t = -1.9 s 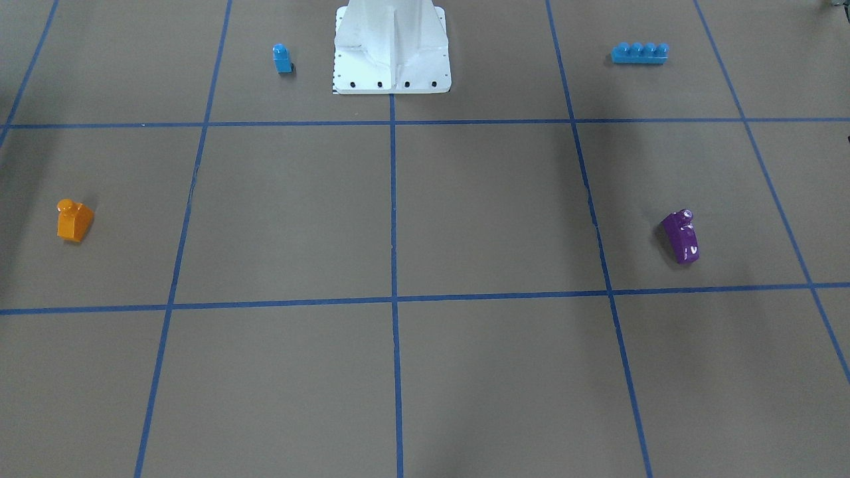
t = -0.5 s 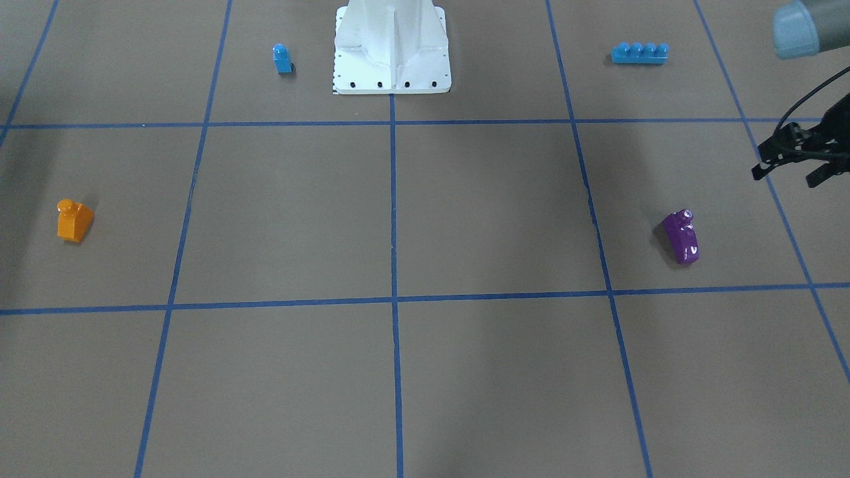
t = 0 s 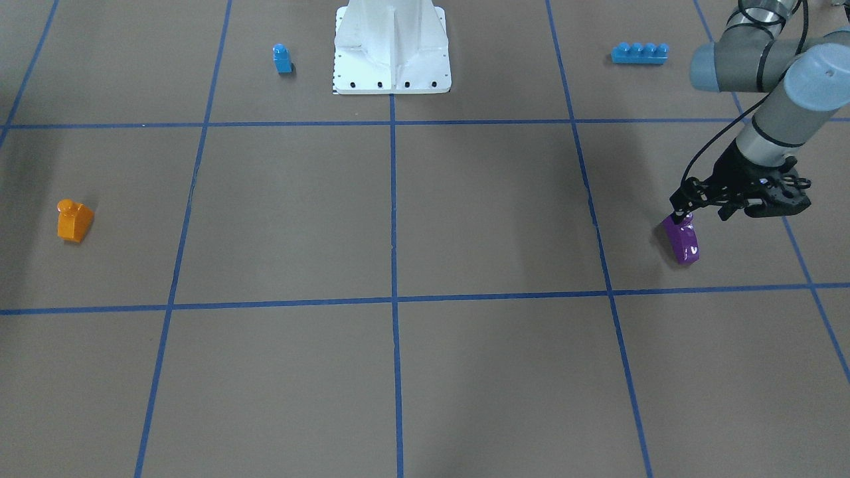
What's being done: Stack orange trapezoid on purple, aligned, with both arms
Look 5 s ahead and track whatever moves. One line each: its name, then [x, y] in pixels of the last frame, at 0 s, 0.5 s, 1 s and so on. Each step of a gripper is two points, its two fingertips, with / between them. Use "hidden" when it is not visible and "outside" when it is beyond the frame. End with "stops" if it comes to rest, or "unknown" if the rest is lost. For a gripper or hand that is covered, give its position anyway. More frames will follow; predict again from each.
purple trapezoid block: [681, 236] [679, 236] [676, 236] [659, 238] [597, 244] [470, 258] [416, 261] [388, 260] stops
robot's left gripper: [716, 221]/[673, 223] [699, 230]/[658, 232] [686, 232]/[664, 233] [674, 228]/[658, 227] [596, 237]/[578, 234] [473, 251]/[455, 246] [418, 254]/[401, 249] [397, 256]/[381, 251] [405, 260]/[377, 252] [434, 276]/[383, 262] [486, 252]/[426, 239]
robot's right gripper: outside outside outside outside outside outside outside outside outside outside [40, 208]/outside

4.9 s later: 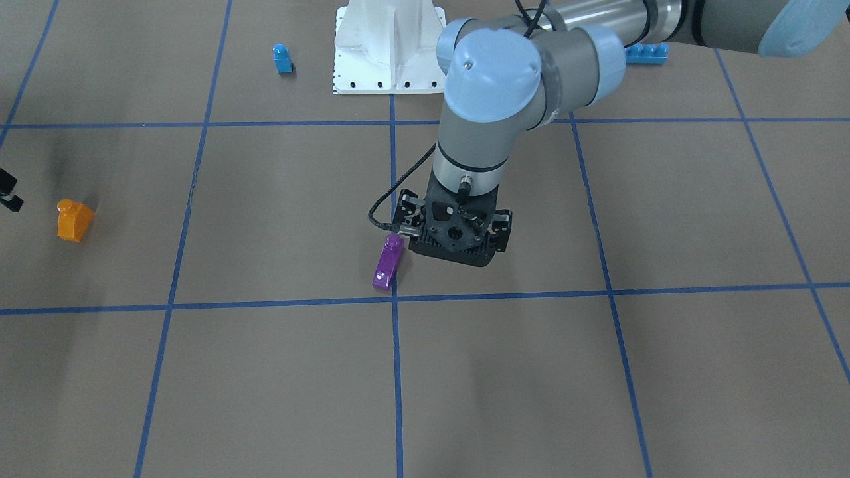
orange trapezoid block: [74, 220] [74, 220] [74, 220] [77, 220] [80, 220] [89, 219] [187, 220] [285, 221] [379, 222] [382, 229] [386, 236]
robot's left gripper: [479, 256]/[419, 242] [536, 244]/[474, 230] [547, 244]/[485, 230] [552, 243]/[490, 229] [554, 243]/[492, 230] [559, 242]/[498, 228] [626, 247]/[564, 232] [783, 254]/[717, 235] [838, 248]/[772, 230] [840, 252]/[775, 234] [840, 254]/[776, 236]
robot's right gripper: [29, 208]/outside [84, 212]/[36, 209] [91, 220]/[44, 215] [101, 219]/[59, 216] [100, 220]/[78, 218] [101, 219]/[85, 218] [160, 240]/[143, 239] [301, 228]/[283, 226] [397, 223]/[379, 217] [403, 228]/[387, 221] [407, 240]/[391, 234]

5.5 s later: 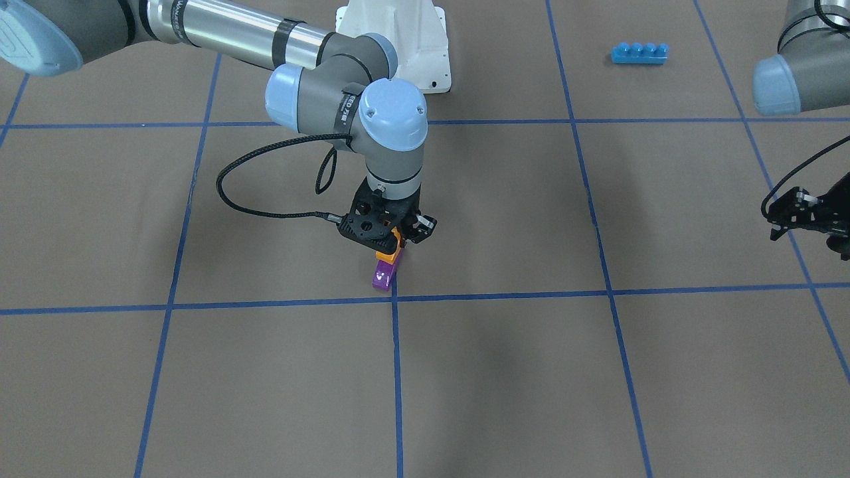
robot's left gripper: [840, 256]/[775, 237] [840, 256]/[775, 237] [840, 256]/[776, 238] [840, 256]/[775, 238] [839, 257]/[775, 238] [839, 258]/[775, 239] [844, 259]/[779, 240] outside/[836, 230] outside outside outside
robot's right gripper: [404, 245]/[388, 238] [401, 248]/[385, 241] [402, 248]/[386, 241] [401, 250]/[385, 243] [403, 254]/[387, 247] [406, 256]/[387, 248] [422, 253]/[377, 235] [335, 215]/[276, 203] [89, 242]/[19, 240] outside outside

